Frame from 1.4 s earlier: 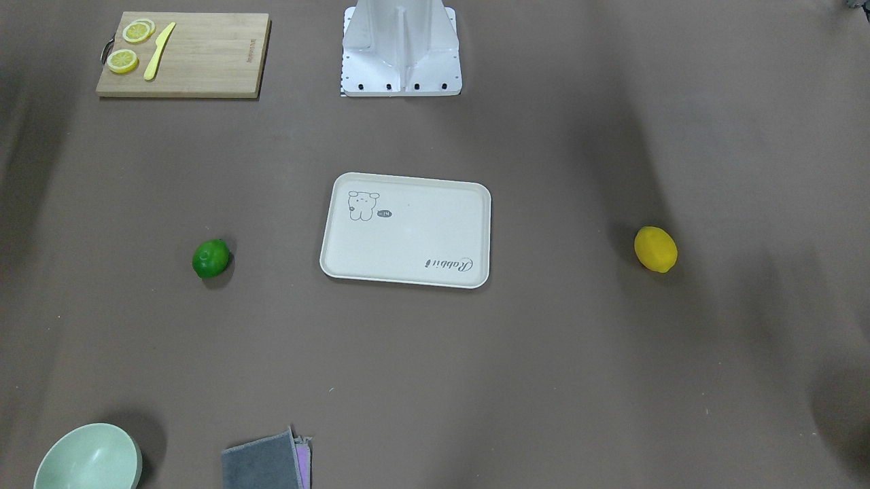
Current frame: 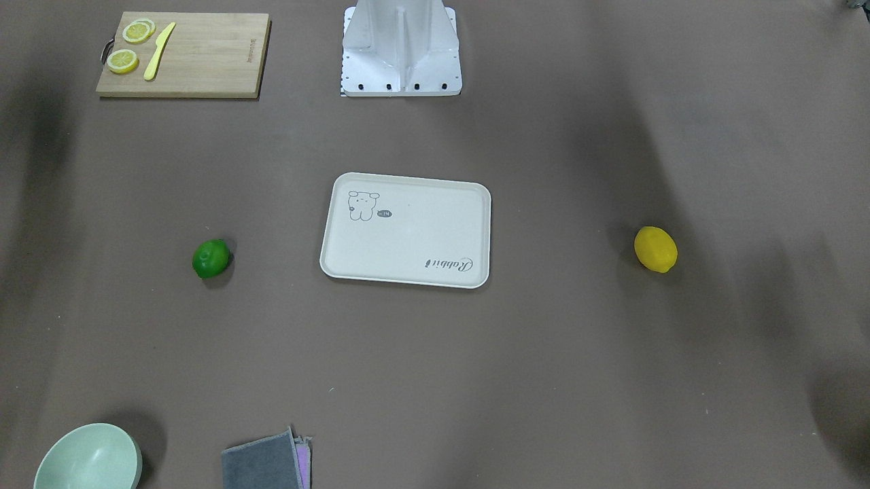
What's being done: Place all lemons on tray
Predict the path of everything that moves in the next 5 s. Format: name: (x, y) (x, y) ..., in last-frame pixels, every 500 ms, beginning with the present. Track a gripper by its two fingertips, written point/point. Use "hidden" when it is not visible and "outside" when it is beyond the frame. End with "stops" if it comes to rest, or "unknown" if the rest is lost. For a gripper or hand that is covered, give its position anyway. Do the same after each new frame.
green lime: (211, 258) (211, 258) (211, 258) (211, 258) (211, 258) (210, 258) (211, 257) (219, 254) (228, 251) (256, 246) (297, 240)
robot's left gripper: outside outside/(862, 165) (802, 191)/(756, 198) (739, 201)/(688, 209) (716, 213)/(665, 217) (709, 232)/(662, 238) (687, 240)/(645, 247) (679, 240)/(638, 248) (667, 245)/(637, 251) (664, 242)/(636, 247) (668, 231)/(639, 236)
robot's right gripper: outside (17, 184)/outside (105, 201)/(51, 201) (192, 220)/(139, 220) (227, 241)/(177, 245) (232, 250)/(184, 254) (228, 256)/(192, 259) (232, 261)/(201, 263) (239, 257)/(212, 260) (292, 236)/(264, 241) (351, 223)/(325, 231)

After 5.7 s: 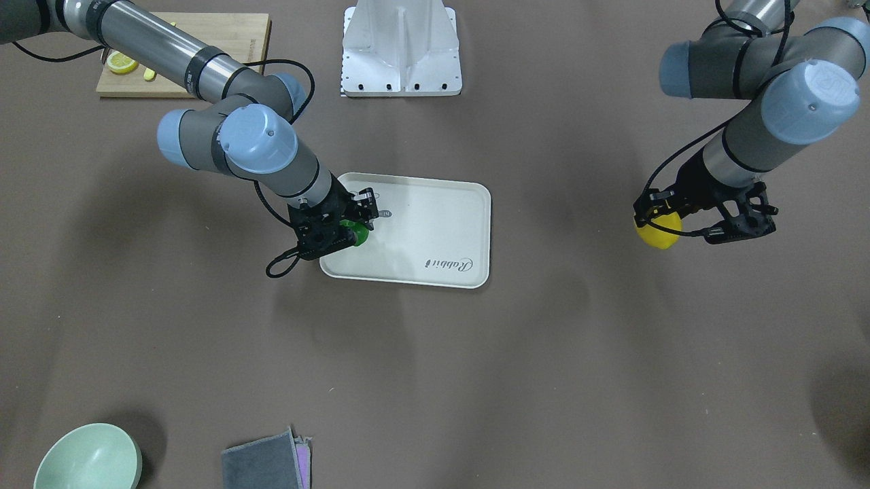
yellow lemon: (659, 225) (590, 222) (520, 218) (485, 216) (458, 215) (434, 213) stops
robot's left gripper: (662, 218)/(629, 224) (622, 223)/(587, 229) (537, 214)/(502, 220) (468, 203)/(434, 211) (448, 203)/(417, 211) (448, 211)/(417, 218) (460, 212)/(415, 222) (534, 222)/(486, 232) (669, 221)/(620, 227) (789, 211)/(738, 214) (860, 192)/(813, 191)
robot's right gripper: (371, 228)/(333, 242) (338, 244)/(291, 260) (265, 237)/(219, 259) (188, 221)/(142, 245) (114, 192)/(60, 212) (18, 173)/outside outside outside outside outside outside

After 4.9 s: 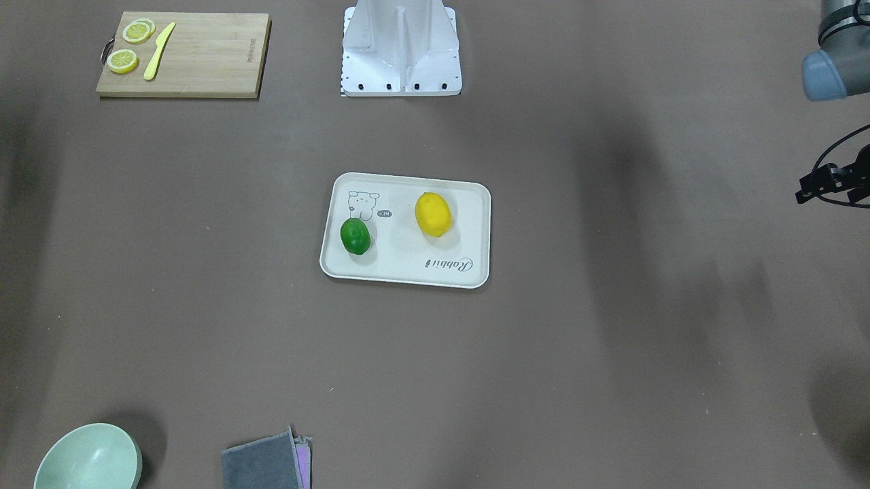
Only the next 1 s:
robot's left gripper: (848, 198)/(799, 199) outside/(847, 173) outside

